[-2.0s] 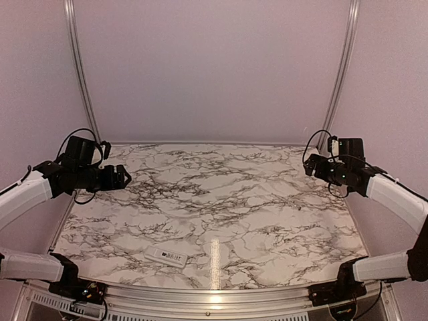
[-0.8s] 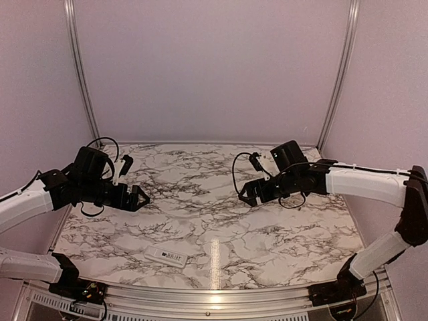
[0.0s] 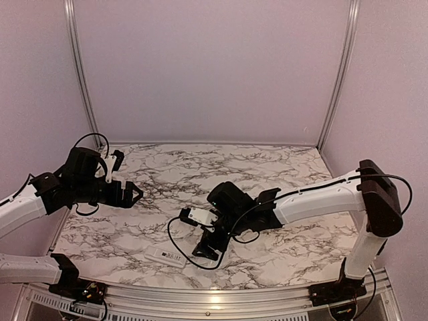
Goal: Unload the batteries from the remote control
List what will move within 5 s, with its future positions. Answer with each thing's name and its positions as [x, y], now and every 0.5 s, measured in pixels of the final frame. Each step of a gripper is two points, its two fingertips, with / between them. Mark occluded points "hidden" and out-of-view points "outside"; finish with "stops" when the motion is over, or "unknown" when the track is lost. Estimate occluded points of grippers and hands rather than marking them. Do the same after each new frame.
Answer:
white remote control: [166, 257] [166, 257] [166, 257] [166, 257] [170, 255] [189, 246] [205, 236] [209, 232] stops
white battery cover: [173, 257] [173, 257] [173, 257] [173, 256] [177, 254] [196, 244] [212, 234] [216, 230] stops
robot's left gripper: [121, 191]/[143, 194] [115, 187]/[138, 190] [113, 185]/[136, 188] [113, 185]/[136, 188] [112, 185]/[136, 188] [113, 184]/[135, 187] [119, 185]/[139, 191] [119, 185]/[139, 190] [122, 184]/[142, 192] [147, 184]/[164, 198] [176, 196]/[183, 217]
robot's right gripper: [193, 254]/[202, 230] [178, 264]/[184, 238] [173, 272]/[178, 248] [175, 271]/[179, 252] [176, 266]/[179, 254] [203, 248]/[205, 235] [224, 241]/[223, 228] [222, 242]/[219, 220] [221, 229]/[222, 202] [227, 221]/[240, 199] [235, 202]/[258, 195]

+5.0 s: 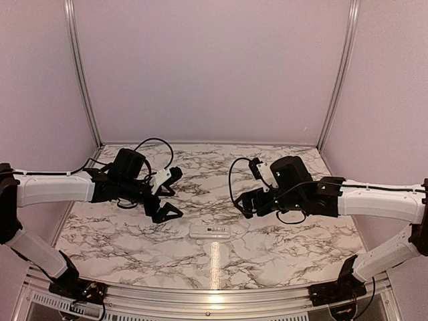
white remote control: [210, 231] [210, 231] [210, 231] [209, 231] [209, 217] [208, 206] [207, 202] [208, 201] [205, 187] [205, 169] [203, 141]
white battery cover: [217, 229] [217, 229] [217, 229] [216, 228] [217, 213] [216, 203] [215, 199] [216, 197] [213, 183] [213, 166] [213, 139]
robot's left gripper: [174, 194]/[182, 215] [190, 214]/[192, 237] [193, 225]/[194, 245] [196, 226]/[197, 238] [194, 214]/[196, 228] [194, 203]/[197, 218] [195, 198]/[199, 214] [194, 195]/[199, 215] [176, 160]/[194, 184] [151, 127]/[170, 133] [179, 132]/[180, 127]
robot's right gripper: [235, 203]/[258, 195] [238, 204]/[262, 202] [241, 205]/[265, 205] [240, 207]/[263, 207] [230, 212]/[250, 216] [213, 204]/[224, 210] [212, 200]/[219, 205] [212, 198]/[214, 200] [208, 184]/[210, 185] [211, 165]/[212, 167] [210, 134]/[210, 136]

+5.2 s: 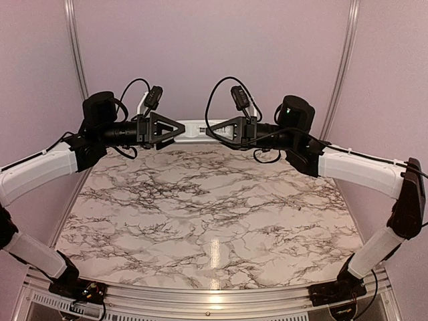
white remote control: [203, 131] [200, 132] [198, 132] [199, 134] [198, 142] [194, 150] [190, 151] [193, 148] stops
white battery cover: [213, 130] [211, 131] [209, 131] [210, 132] [207, 139] [203, 147] [199, 148] [201, 144] stops
robot's left gripper: [184, 135]/[184, 129] [190, 135]/[188, 130] [191, 133]/[190, 131] [191, 132]/[191, 130] [192, 146]/[194, 143] [186, 151]/[189, 148] [183, 152]/[186, 149] [185, 147]/[187, 143] stops
robot's right gripper: [208, 130]/[207, 132] [203, 132]/[202, 133] [203, 132]/[202, 133] [209, 125]/[219, 132] [222, 114]/[241, 122] [205, 135]/[225, 140] [196, 140]/[216, 145] [192, 138]/[212, 143] [192, 133]/[212, 139] stops

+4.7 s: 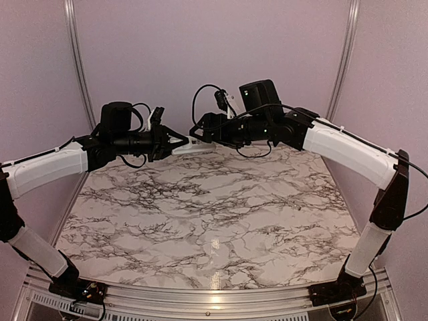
white remote control: [194, 145] [192, 145] [191, 145] [191, 144] [191, 143] [191, 143] [192, 142] [194, 138] stops
white battery cover: [203, 142] [201, 142] [200, 142] [200, 140] [200, 139] [200, 140] [201, 138] [203, 133] stops
robot's right gripper: [191, 133]/[212, 138] [188, 135]/[209, 140] [187, 137]/[209, 140] [186, 133]/[207, 138] [188, 132]/[209, 136] [185, 136]/[209, 138] [185, 136]/[206, 139] [199, 125]/[212, 130] [202, 123]/[212, 129] [205, 123]/[212, 129] [206, 124]/[213, 131]

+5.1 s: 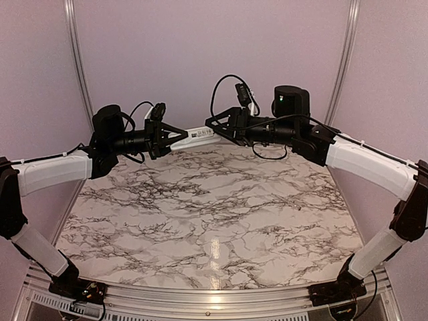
white remote control: [195, 138] [194, 143] [193, 146] [195, 148] [196, 144] [197, 143] [199, 145] [202, 144] [203, 141] [203, 141] [199, 145]
white battery cover: [204, 133] [203, 139] [203, 143] [203, 145] [204, 140] [206, 140] [208, 142] [211, 140] [213, 138] [212, 137] [208, 141]
robot's left gripper: [188, 139]/[188, 135] [187, 144]/[188, 140] [187, 148]/[188, 144] [188, 149]/[188, 145] [189, 144]/[188, 140] [189, 142]/[188, 139] [192, 145]/[191, 141] [194, 144]/[194, 140] [196, 140]/[195, 137] [195, 142]/[196, 139] [191, 145]/[193, 142]
robot's right gripper: [205, 124]/[213, 131] [200, 131]/[210, 136] [200, 137]/[210, 142] [205, 137]/[212, 143] [211, 130]/[215, 138] [212, 128]/[215, 136] [214, 129]/[219, 138] [217, 127]/[223, 137] [228, 128]/[233, 140] [233, 114]/[244, 123] [206, 135]/[224, 140]

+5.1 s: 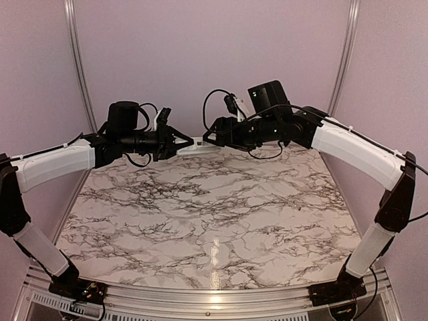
white remote control: [198, 146] [198, 146] [199, 146] [198, 147] [196, 150] [195, 152] [190, 152] [188, 187] [186, 208] [184, 212] [183, 215]
white battery cover: [207, 142] [207, 143] [207, 143] [211, 156] [221, 191] [229, 216] stops
robot's left gripper: [191, 146]/[193, 143] [191, 146]/[193, 143] [191, 146]/[193, 143] [191, 146]/[193, 143] [189, 152]/[191, 149] [188, 150]/[191, 147] [184, 151]/[186, 148] [182, 185]/[185, 183] [181, 207]/[184, 204] [177, 212]/[181, 209] [168, 216]/[177, 213]
robot's right gripper: [204, 138]/[222, 142] [203, 135]/[221, 139] [200, 138]/[218, 142] [198, 138]/[215, 142] [195, 135]/[211, 140] [191, 138]/[206, 144] [200, 136]/[218, 141] [239, 149]/[260, 153] [246, 168]/[269, 171] [248, 177]/[271, 178] [246, 186]/[270, 185]

